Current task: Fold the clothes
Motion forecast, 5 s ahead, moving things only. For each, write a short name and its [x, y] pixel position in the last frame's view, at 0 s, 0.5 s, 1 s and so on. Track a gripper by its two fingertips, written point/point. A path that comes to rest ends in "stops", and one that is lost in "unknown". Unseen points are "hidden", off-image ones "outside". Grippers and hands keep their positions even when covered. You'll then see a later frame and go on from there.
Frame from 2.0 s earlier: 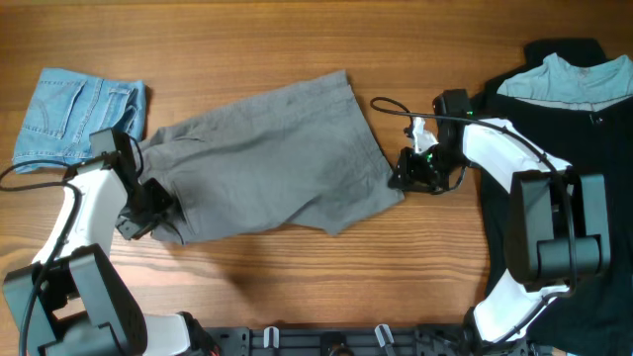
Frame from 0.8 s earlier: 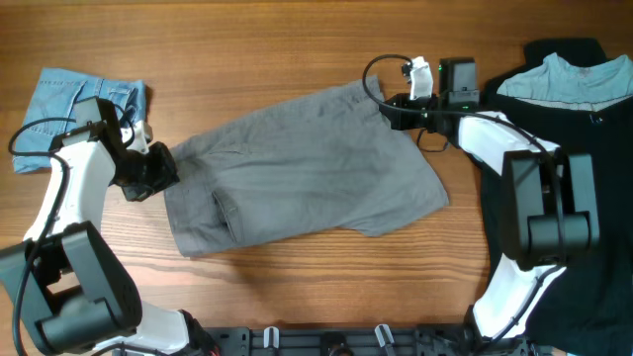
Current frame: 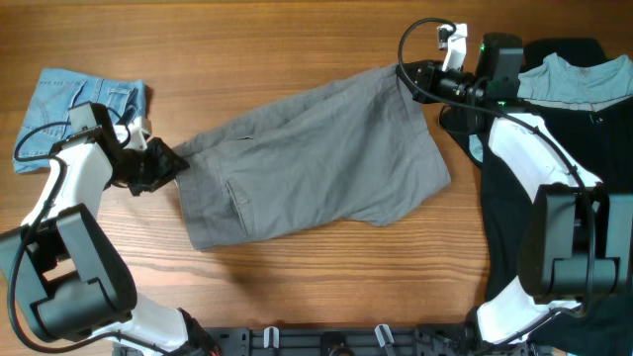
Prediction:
gray shorts: [316, 161] [314, 159] [313, 160] [312, 159] [309, 154] [307, 157] [307, 161] [311, 163] [320, 162] [307, 166] [277, 172]
robot's left gripper: [179, 172]/[188, 165] [164, 170]/[164, 170] [181, 173]/[197, 160] [193, 171]/[198, 167] [162, 157]/[162, 157] [173, 183]/[184, 173] [194, 227]/[194, 227] [168, 213]/[201, 185] [211, 190]/[221, 185] [161, 172]/[162, 172] [167, 165]/[168, 165]
robot's right gripper: [398, 70]/[398, 70] [401, 69]/[401, 69] [389, 65]/[390, 65] [391, 67]/[392, 67] [396, 50]/[396, 50] [395, 108]/[418, 117] [427, 187]/[427, 187] [409, 162]/[429, 166] [375, 183]/[391, 183] [371, 186]/[386, 186] [375, 185]/[393, 187]

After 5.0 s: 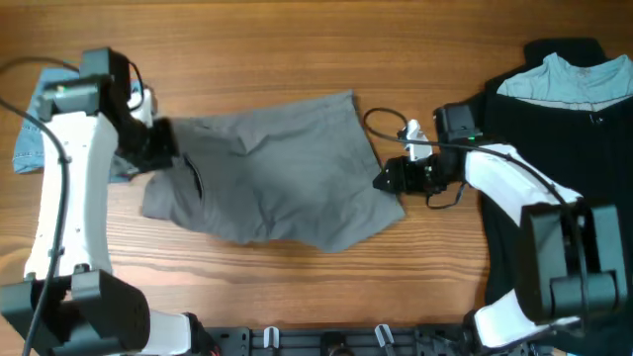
gray shorts: [277, 172] [284, 169] [297, 165] [298, 163] [298, 163] [299, 164] [300, 164] [293, 147] [302, 143] [308, 141] [310, 140]
robot's left gripper: [167, 165]/[168, 165] [254, 126]/[255, 126] [314, 159]/[350, 159] [242, 122]/[242, 122] [252, 191]/[258, 190] [244, 168]/[258, 167] [271, 199]/[275, 199] [243, 170]/[243, 170] [215, 140]/[237, 130] [216, 178]/[249, 163] [252, 195]/[283, 169]
robot's right gripper: [375, 185]/[393, 187] [386, 166]/[406, 168] [385, 166]/[407, 169] [336, 183]/[343, 178] [364, 185]/[371, 183] [333, 134]/[341, 133] [390, 139]/[397, 142] [361, 121]/[372, 118] [354, 133]/[357, 134] [386, 102]/[392, 103] [349, 139]/[351, 140]

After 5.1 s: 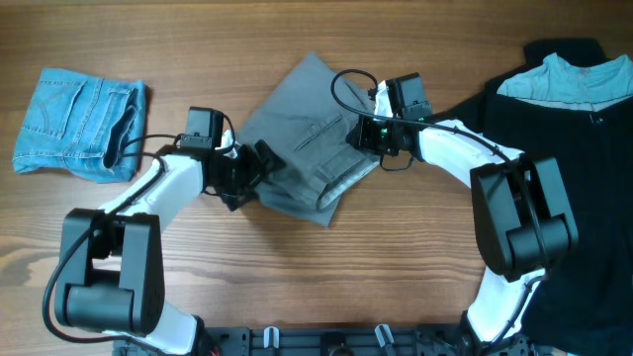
gray shorts: [310, 140] [320, 133] [313, 156] [161, 55] [116, 66] [100, 99] [93, 113] stops
robot's left gripper: [256, 193]/[285, 165] [296, 157]/[316, 137] [286, 170]/[287, 170] [112, 12]/[113, 12] [114, 55]/[114, 54] [63, 117]/[74, 88] [20, 146]/[26, 131] [85, 155]/[89, 150] [79, 86]/[132, 83] [88, 142]/[158, 143] [88, 142]/[158, 143]
robot's right gripper: [348, 139]/[351, 140] [349, 139]/[351, 140] [357, 130]/[358, 130] [361, 120]/[363, 120] [361, 121]/[364, 122] [361, 122]/[364, 122] [361, 122]/[364, 123] [370, 121]/[371, 121] [423, 111]/[448, 105] [420, 146]/[478, 128] [419, 160]/[472, 148]

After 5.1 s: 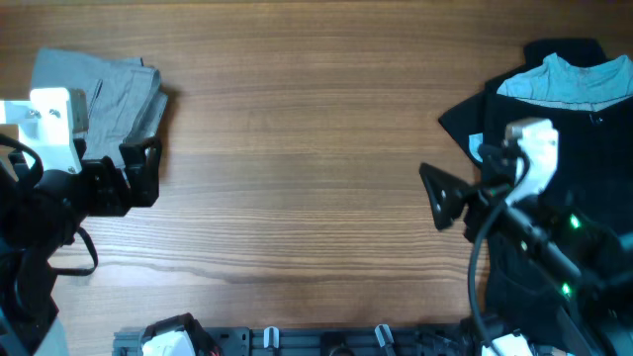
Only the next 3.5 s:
robot's left gripper: [88, 142]/[158, 143] [88, 142]/[159, 143] [88, 142]/[159, 143] [88, 142]/[159, 143] [85, 149]/[165, 159] [151, 185]/[210, 193] [170, 186]/[221, 194] [170, 186]/[221, 194]
robot's right gripper: [423, 167]/[479, 148] [415, 206]/[468, 179] [401, 204]/[449, 181] stops

